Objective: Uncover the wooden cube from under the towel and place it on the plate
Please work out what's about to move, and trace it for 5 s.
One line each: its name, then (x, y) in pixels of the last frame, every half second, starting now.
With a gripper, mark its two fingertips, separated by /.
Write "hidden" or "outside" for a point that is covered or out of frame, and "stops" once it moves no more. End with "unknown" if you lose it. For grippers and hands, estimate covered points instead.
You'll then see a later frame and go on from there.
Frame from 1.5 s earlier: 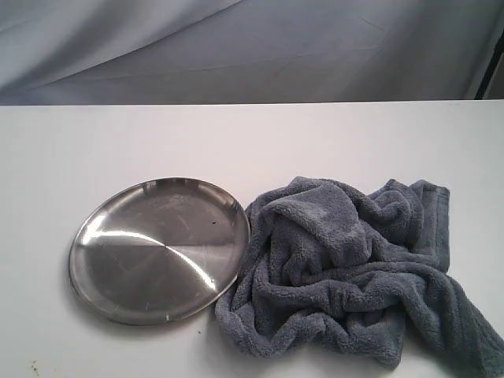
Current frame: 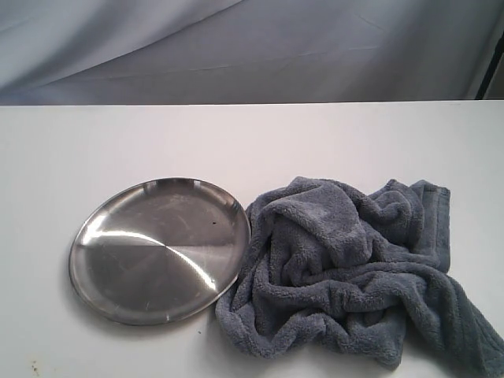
robot's right gripper: outside outside (460, 218)/(460, 218) (382, 287)/(382, 287) (290, 243)/(290, 243) (258, 179)/(258, 179) (358, 175)/(358, 175) (425, 305)/(425, 305) (302, 294)/(302, 294) (340, 193)/(340, 193) (378, 205)/(419, 192)

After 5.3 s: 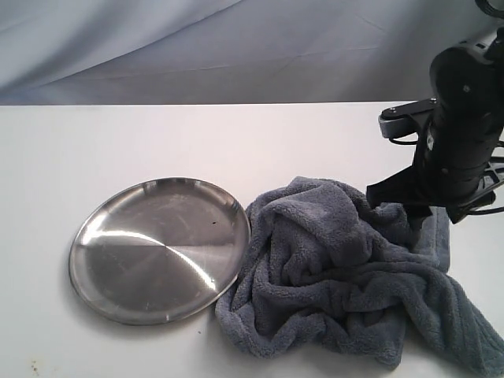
grey towel: (352, 272) (352, 272) (352, 272) (352, 272) (352, 272) (352, 272) (352, 272) (352, 272) (353, 272) (356, 271) (362, 267)
robot's right gripper: (413, 224)/(452, 216) (390, 210)/(426, 209) (385, 227)/(417, 226) (384, 230)/(425, 228) (392, 200)/(433, 188) (352, 162)/(354, 162) (254, 249)/(261, 240) (219, 341)/(248, 285) (232, 347)/(253, 309) (251, 322)/(252, 320) (238, 258)/(240, 256)

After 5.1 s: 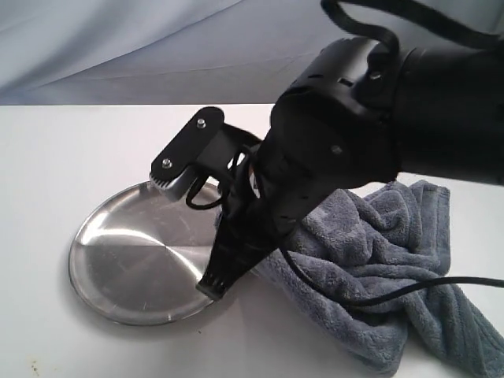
grey towel: (364, 266) (365, 259) (366, 252) (374, 247) (386, 243) (399, 239) (400, 242) (399, 246) (397, 250) (398, 252) (400, 253)
robot's right gripper: (238, 238)/(239, 236) (260, 197)/(261, 195) (307, 144)/(308, 142) (365, 124)/(367, 122) (426, 147)/(428, 146) (468, 149)/(470, 148) (454, 202)/(456, 202) (430, 202)/(472, 186) (369, 147)/(410, 133) (309, 212)/(350, 191) (331, 221)/(336, 218)

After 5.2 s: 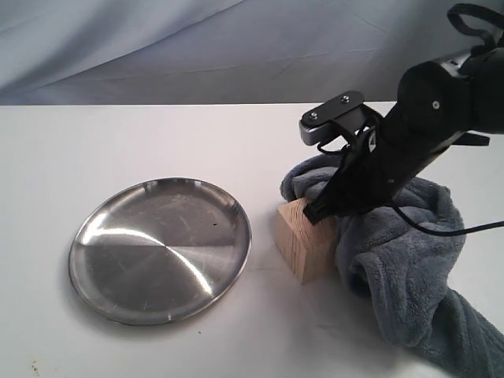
grey towel: (402, 253) (418, 243) (431, 243) (442, 252) (441, 253) stops
robot's right gripper: (339, 210)/(342, 208) (390, 179)/(394, 177) (455, 169)/(460, 168) (468, 208)/(473, 208) (443, 219)/(478, 217) (446, 162)/(501, 160) (335, 140)/(397, 121) (276, 190)/(339, 155) (288, 231)/(345, 197) (285, 252)/(341, 220) (286, 258)/(337, 231)

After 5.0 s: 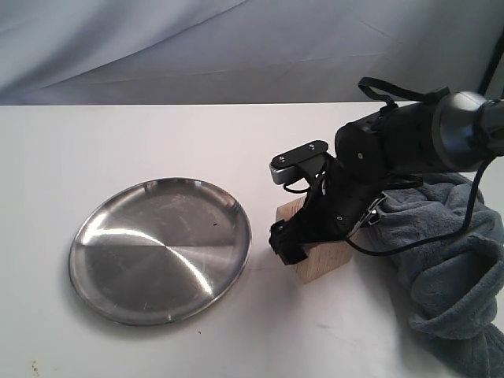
wooden cube: (316, 235) (314, 236) (314, 209) (281, 156) (203, 150) (184, 168) (180, 192) (176, 216) (176, 220) stops
robot's right gripper: (286, 258)/(337, 231) (289, 256)/(334, 233) (288, 229)/(335, 206) (251, 179)/(301, 153) (171, 171)/(221, 140) (165, 215)/(209, 184) (152, 226)/(195, 197) (156, 236)/(197, 208) (154, 242)/(198, 212) (131, 212)/(188, 179) (132, 185)/(185, 154)

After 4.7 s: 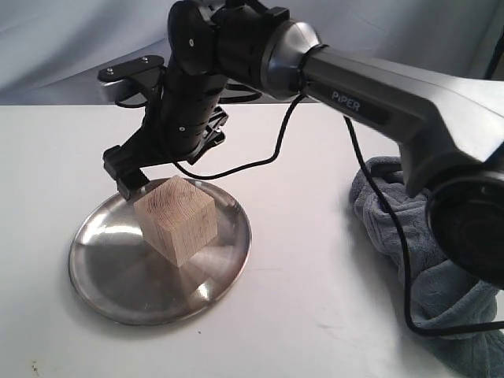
robot's right gripper: (126, 196)/(185, 163) (166, 183)/(198, 161) (190, 174)/(191, 174) (216, 156)/(216, 156) (267, 149)/(267, 149) (393, 149)/(393, 149) (489, 175)/(489, 175) outside outside stops

